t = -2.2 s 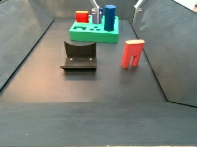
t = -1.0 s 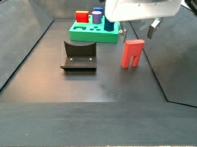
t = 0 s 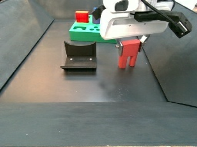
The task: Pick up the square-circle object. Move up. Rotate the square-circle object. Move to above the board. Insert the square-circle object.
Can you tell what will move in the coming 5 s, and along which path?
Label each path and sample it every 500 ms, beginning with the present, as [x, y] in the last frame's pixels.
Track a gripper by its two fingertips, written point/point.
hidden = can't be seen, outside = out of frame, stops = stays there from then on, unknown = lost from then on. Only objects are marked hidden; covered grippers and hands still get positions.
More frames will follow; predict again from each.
red two-legged square-circle block: [129, 53] [130, 53] [131, 52] [132, 44] [130, 29] [129, 12] [129, 6] [129, 3] stops
gripper: [122, 54]/[136, 51] [125, 53]/[135, 51] [126, 53]/[135, 51] [127, 45]/[137, 43] [125, 31]/[135, 29] [122, 10]/[134, 10] outside outside/[136, 0] outside/[135, 1] outside/[134, 2] outside/[132, 2]

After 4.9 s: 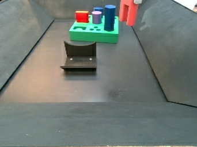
red two-legged square-circle block: [129, 3] [129, 3] [129, 3] [129, 3] [130, 3] [130, 3] [129, 6] [127, 22] [124, 37] [122, 48] [122, 48]
gripper: outside/[133, 2] outside/[131, 2] outside/[128, 2] outside/[126, 1] outside/[124, 1] outside/[123, 0] [135, 0]/[123, 0] [132, 20]/[120, 20] [128, 37]/[118, 37] [130, 48]/[112, 48] [133, 39]/[111, 39]

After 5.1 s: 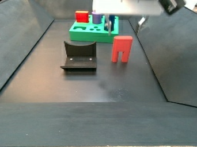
gripper: [134, 35]/[111, 35] [136, 30]/[113, 31] [133, 29]/[115, 34] [130, 27]/[118, 36] [126, 26]/[122, 37] [122, 26]/[127, 37] [119, 26]/[131, 37] [116, 27]/[134, 36] [113, 28]/[136, 34] [112, 30]/[137, 33] [113, 33]/[137, 33]

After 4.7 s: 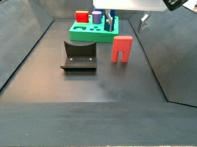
red two-legged square-circle block: [122, 48] [122, 48] [123, 48] [125, 40] [129, 24] [133, 8] hidden hidden hidden hidden hidden
gripper: [112, 31]/[137, 32] [112, 38]/[136, 38] [115, 49]/[129, 49] [119, 41]/[130, 41] [122, 26]/[134, 27] [125, 9]/[138, 9] outside outside outside outside outside

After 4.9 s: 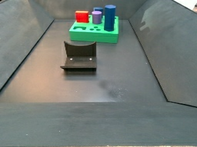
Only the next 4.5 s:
red two-legged square-circle block: hidden hidden hidden [113, 0] [113, 0] [112, 2] [111, 4] [112, 6] [111, 7] [111, 10]
gripper: outside outside outside outside outside outside [108, 4]/[115, 4] [108, 5]/[114, 5] [109, 7]/[115, 7] [107, 10]/[113, 10]

